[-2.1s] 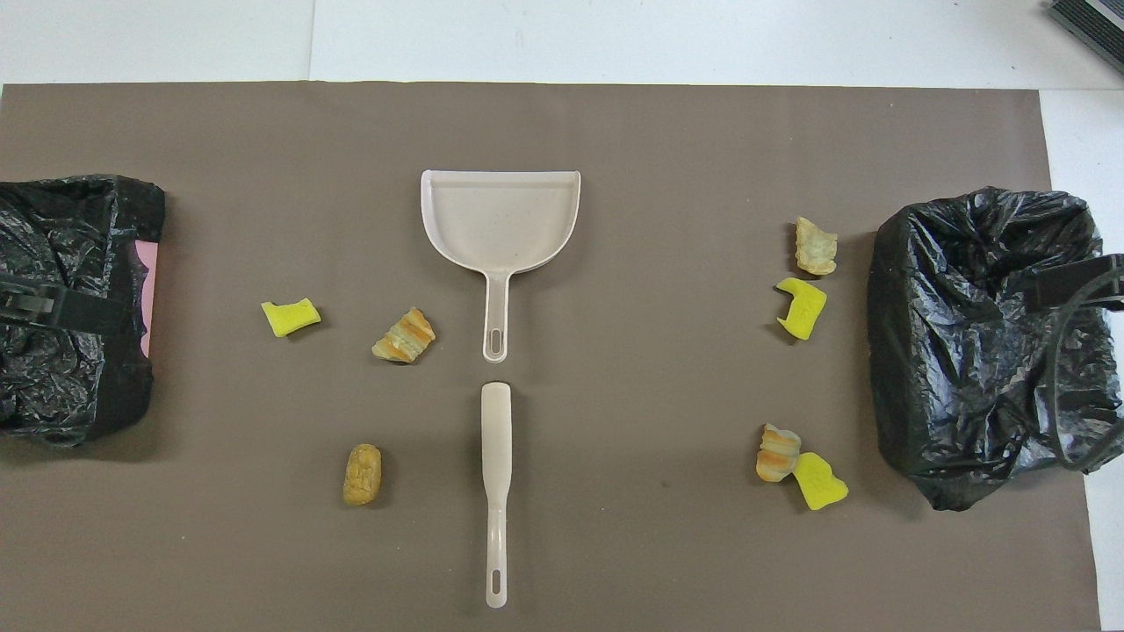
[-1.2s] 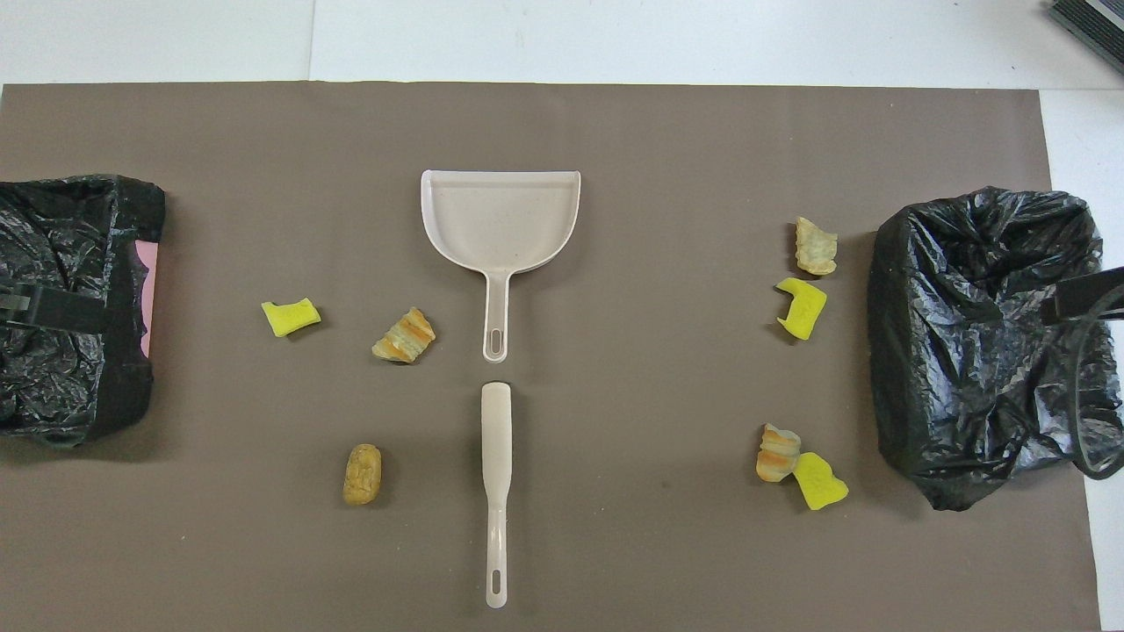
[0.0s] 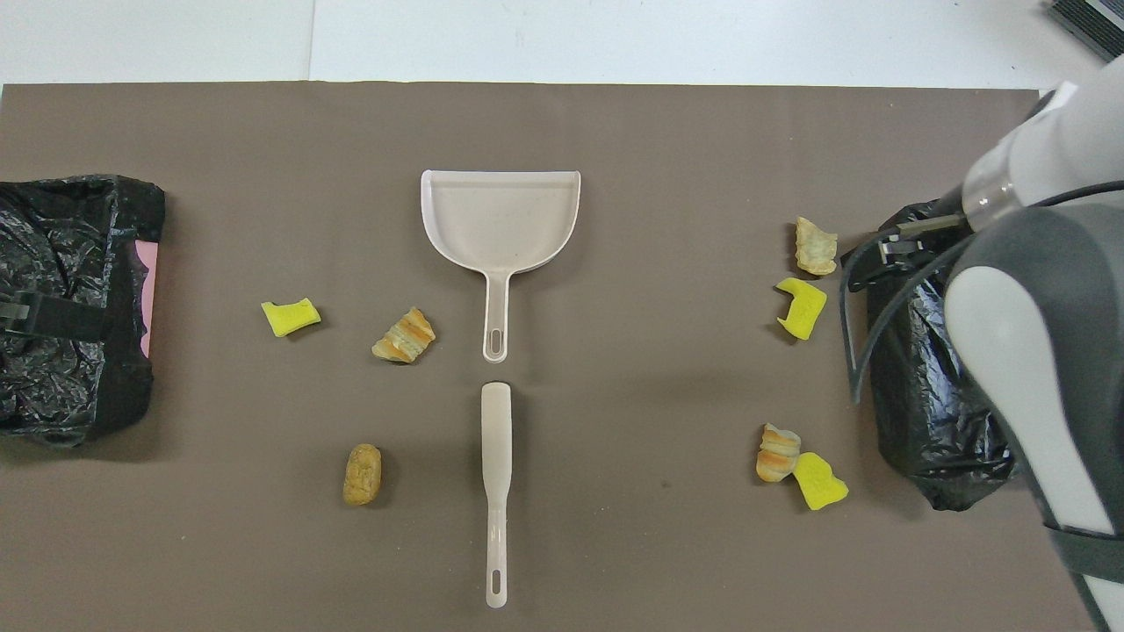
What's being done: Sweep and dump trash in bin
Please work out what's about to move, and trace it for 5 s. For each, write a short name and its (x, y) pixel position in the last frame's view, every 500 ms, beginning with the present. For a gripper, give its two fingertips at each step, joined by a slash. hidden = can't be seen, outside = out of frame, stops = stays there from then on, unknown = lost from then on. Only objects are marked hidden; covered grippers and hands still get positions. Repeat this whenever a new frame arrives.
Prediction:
beige dustpan: (501, 237) (501, 237) (501, 237) (501, 237) (501, 237) (502, 236) (523, 228) (531, 215) (553, 190) (561, 214) (561, 299)
beige hand brush: (497, 488) (497, 488) (497, 488) (497, 488) hidden hidden hidden (491, 475) (467, 438) (378, 380) (254, 338)
robot's left gripper: (100, 328)/outside (222, 391)/(124, 368) (417, 498)/(331, 478) (502, 553)/(425, 539) (520, 549)/(452, 539) (525, 552)/(460, 544) (503, 540)/(484, 537) (502, 526)/(484, 524) (474, 489)/(456, 487) (388, 430)/(368, 430) (246, 392)/(226, 392)
robot's right gripper: (937, 268)/(850, 280) (786, 253)/(709, 259) (648, 275)/(577, 268) (553, 303)/(486, 290) (528, 324)/(475, 316) (519, 326)/(480, 321) (525, 314)/(502, 313) (547, 281)/(523, 281) (588, 262)/(564, 267) (631, 270)/(611, 286) (656, 322)/(648, 345)

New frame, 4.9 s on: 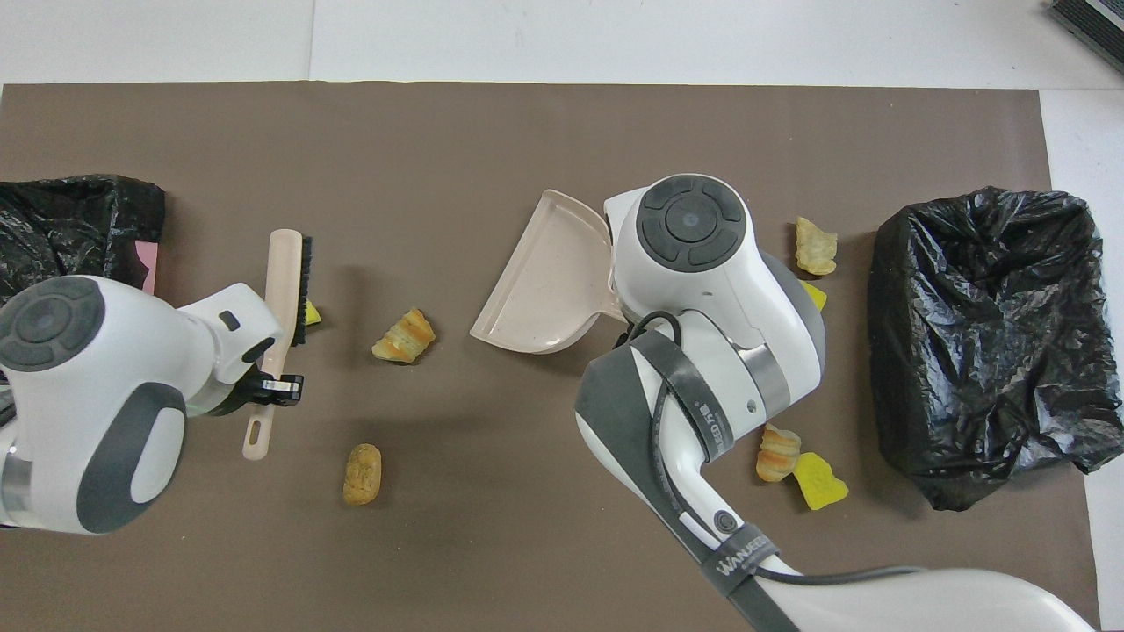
beige dustpan: (562, 283) (557, 340) (546, 349) (541, 352) (541, 355) (541, 355) (539, 357) (537, 361) (530, 373) (523, 385) (520, 389)
beige hand brush: (276, 337) (198, 342) (252, 363) (333, 385) (430, 408) (463, 421) (445, 455) (405, 504) (353, 510) (336, 520) (375, 491)
yellow sponge scrap: (292, 316) (292, 316) (319, 326) (376, 350) (464, 375) (502, 379) (503, 403) (508, 420) (511, 435) (509, 447) (506, 451)
striped croissant piece: (404, 337) (404, 337) (404, 337) (421, 339) (475, 344) (500, 349) (496, 362) (510, 374) (505, 389) (503, 401) (499, 406)
golden brown nugget: (362, 474) (362, 474) (362, 474) (362, 474) hidden hidden hidden hidden hidden (367, 467) (388, 446)
robot's left gripper: (288, 397)/(268, 396) (202, 398)/(182, 398) (242, 421)/(224, 419) (330, 439)/(313, 435) (433, 461)/(415, 457) (472, 470)/(453, 468) (454, 509)/(434, 507) (419, 562)/(398, 564) (376, 552)/(356, 559) (353, 582)/(332, 591) (416, 537)/(399, 549)
robot's right gripper: (650, 305)/(638, 326) (654, 337)/(651, 360) (652, 340)/(650, 363) (646, 343)/(645, 371) (645, 347)/(645, 368) (645, 347)/(644, 368) (643, 347)/(643, 369) (643, 346)/(643, 368) (632, 342)/(636, 363) (628, 346)/(634, 367) (627, 350)/(632, 371)

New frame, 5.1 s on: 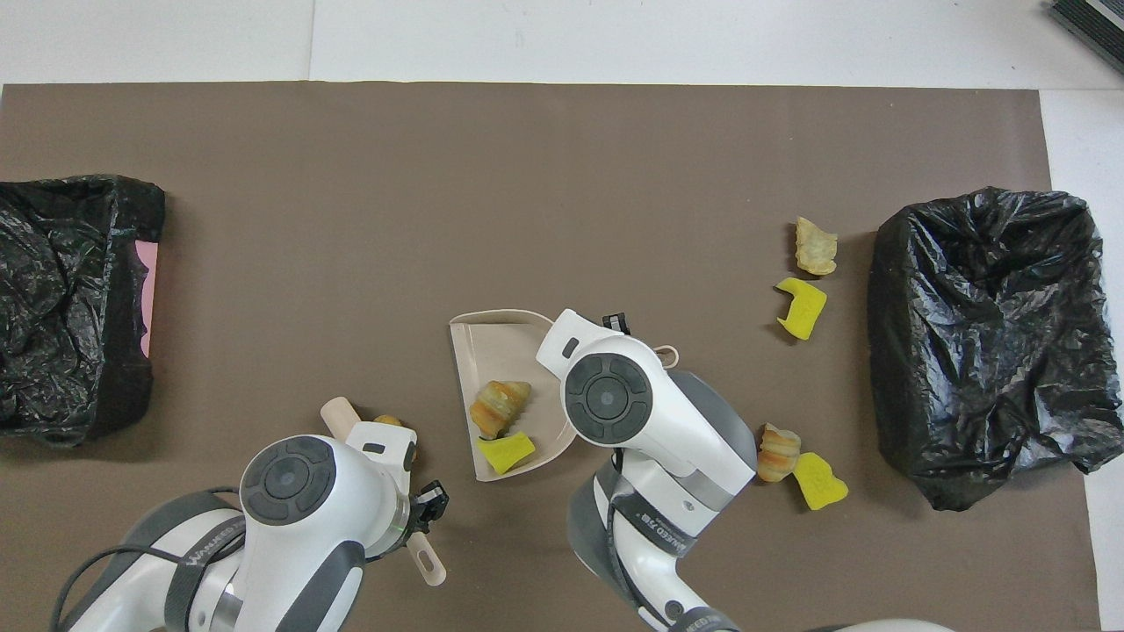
beige dustpan: (520, 390) (523, 387) (531, 380) (534, 377) (569, 335) (689, 279) (882, 248) (1059, 287) (1083, 318) (1113, 341) (1099, 331)
beige hand brush: (381, 486) (429, 451) (483, 432) (481, 429) (446, 469) (478, 555) (502, 586) (507, 585) (517, 590) stops
yellow sponge scrap: (506, 451) (513, 446) (532, 431) (534, 430) (561, 391) (673, 342) (854, 312) (1029, 347) (1051, 373) (1004, 383) (1000, 383)
striped croissant piece: (499, 407) (513, 402) (548, 389) (552, 389) (585, 347) (697, 295) (881, 268) (1060, 307) (1085, 333) (1032, 351) (1029, 360)
golden brown nugget: (392, 442) (447, 401) (501, 378) (513, 368) (543, 323) (654, 266) (844, 234) (1023, 274) (1047, 302) (976, 303) (968, 300)
robot's left gripper: (422, 525)/(406, 537) (459, 499)/(442, 506) (517, 480)/(500, 486) (512, 477)/(493, 483) (465, 516)/(446, 520) (491, 615)/(471, 617) outside outside (532, 625)/(491, 630) (534, 558)/(463, 570) (444, 420)/(365, 421)
robot's right gripper: (626, 351)/(631, 372) (627, 352)/(632, 373) (640, 347)/(644, 368) (641, 345)/(645, 366) (686, 312)/(687, 335) (810, 260)/(811, 284) (1009, 247)/(1008, 272) outside outside outside outside

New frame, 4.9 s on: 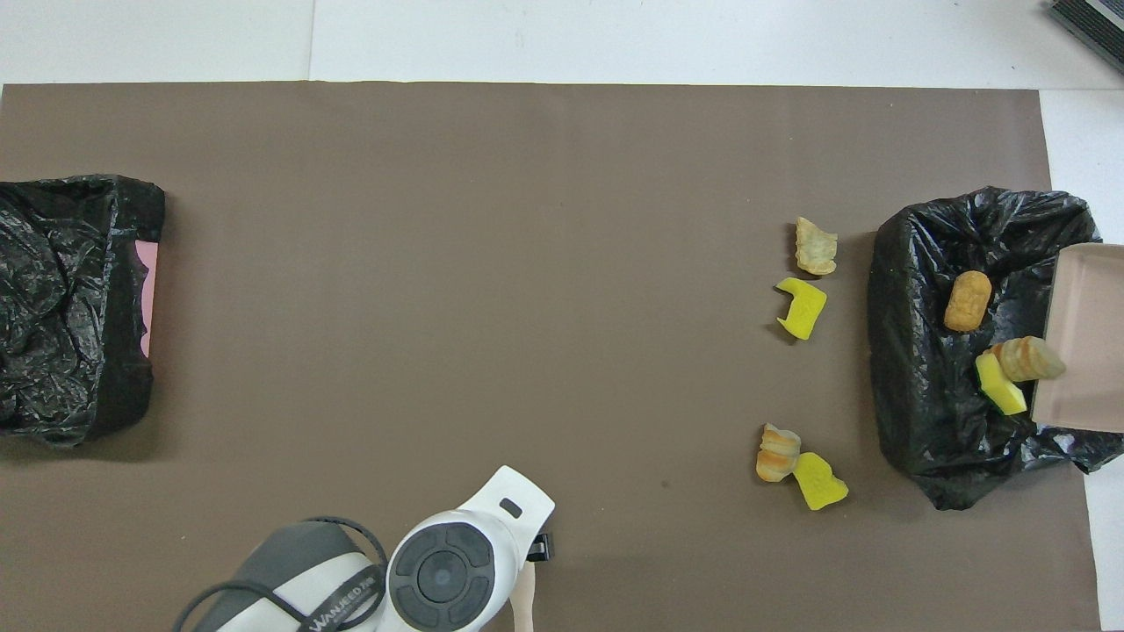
beige dustpan: (1113, 341) (1063, 307) (946, 268) (824, 240) (775, 224) (759, 210) (736, 195) (698, 187) (639, 201) (569, 229) (539, 243)
robot's left gripper: (477, 456)/(401, 460) (367, 346)/(278, 341) (215, 309)/(111, 296) (164, 315)/(56, 303) (163, 315)/(55, 303) (121, 315)/(10, 307) (144, 322)/(36, 312) (125, 325)/(17, 318) (121, 322)/(12, 315) (124, 334)/(15, 326) (128, 343)/(19, 334)
robot's right gripper: outside outside (1094, 290)/(1084, 316) (917, 301)/(902, 321) (849, 324)/(827, 337) (810, 328)/(787, 336) (775, 309)/(751, 313) (704, 307)/(680, 306) (606, 313)/(582, 309) (542, 342)/(520, 340) (543, 345)/(522, 343)

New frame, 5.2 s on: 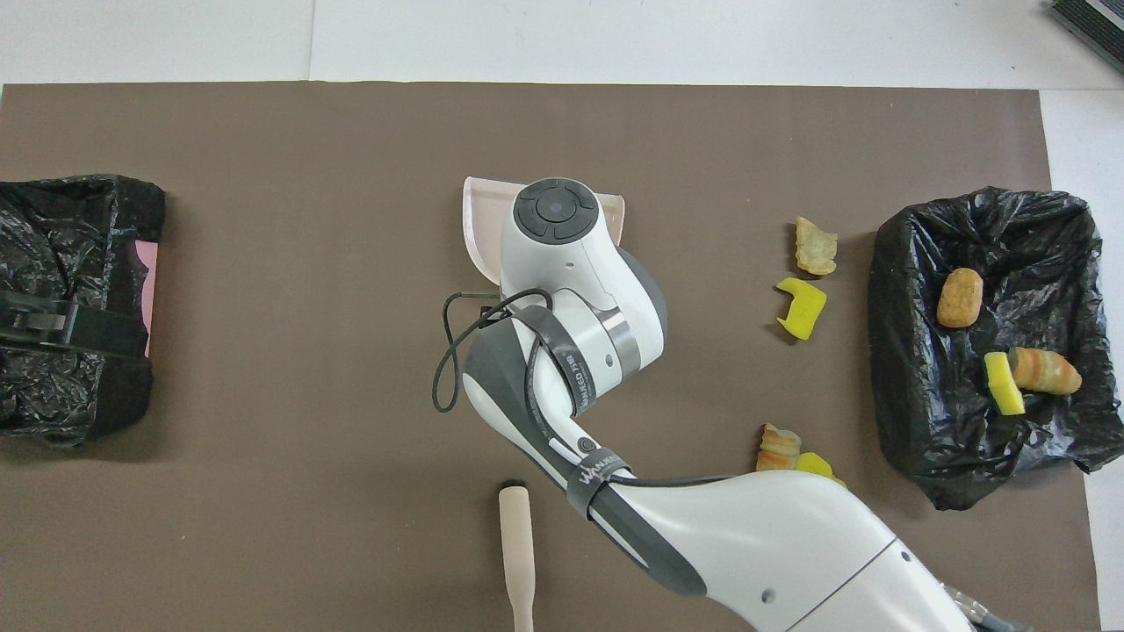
beige hand brush: (520, 586) (520, 586) (520, 586) hidden (520, 586) (520, 586) (520, 586) (520, 586) (524, 578) (557, 544) (647, 485)
robot's left gripper: (134, 344)/(24, 334) (137, 345)/(28, 334) (140, 345)/(31, 334) (206, 322)/(107, 307) (302, 304)/(214, 281) (392, 316)/(314, 288) (504, 316)/(434, 297) (534, 319)/(466, 303) (535, 313)/(468, 298) (544, 325)/(479, 314) (562, 337)/(503, 332)
robot's right gripper: (542, 346)/(521, 344) (544, 350)/(513, 347) (563, 373)/(495, 366) (558, 458)/(485, 457) (556, 535)/(484, 537) outside outside outside (532, 628)/(513, 627) (575, 585)/(555, 582) (655, 522)/(636, 517)

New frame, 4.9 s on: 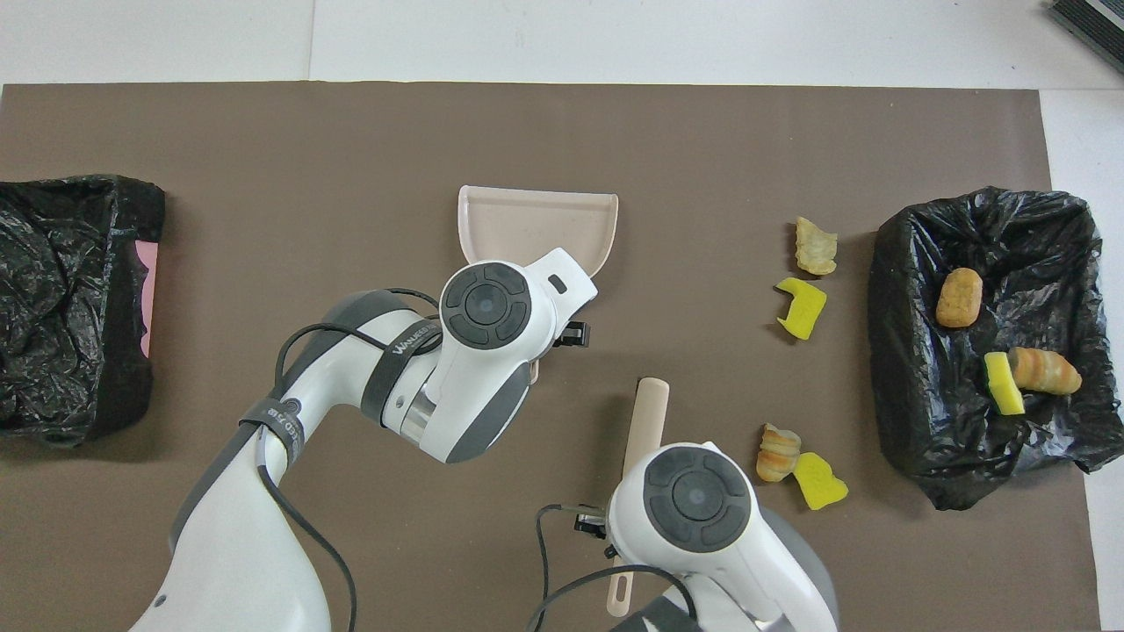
beige dustpan: (536, 253) (536, 253) (530, 242) (525, 258) (527, 327) (543, 342) (551, 368) (551, 374) (546, 363) stops
beige hand brush: (636, 492) (674, 470) (759, 511) (812, 549) (791, 512) (746, 461) hidden (801, 312) (829, 311) (744, 341) (654, 378)
striped croissant piece: (778, 453) hidden hidden (778, 453) (741, 448) (724, 438) hidden (704, 411) (706, 414) hidden hidden
yellow sponge scrap: (818, 481) (818, 481) hidden hidden (787, 432) (740, 385) (681, 303) (693, 291) (697, 291) (657, 297) (567, 320)
pale pastry piece: (815, 248) (815, 248) (815, 248) (815, 248) (815, 248) (815, 248) (815, 248) hidden hidden hidden (762, 274)
robot's left gripper: (565, 335)/(502, 330) (534, 332)/(513, 329) (508, 326)/(486, 320) (453, 350)/(438, 333) (438, 372)/(432, 350) (455, 390)/(450, 368) (455, 407)/(451, 385) stops
robot's right gripper: (638, 538)/(618, 534) (705, 520)/(686, 513) (797, 567)/(777, 556) (812, 613)/(793, 602) (768, 543)/(751, 533) (695, 443)/(678, 435) (710, 389)/(691, 382) (827, 341)/(807, 340) (859, 332)/(840, 336) (761, 365)/(744, 371) (659, 414)/(643, 421)

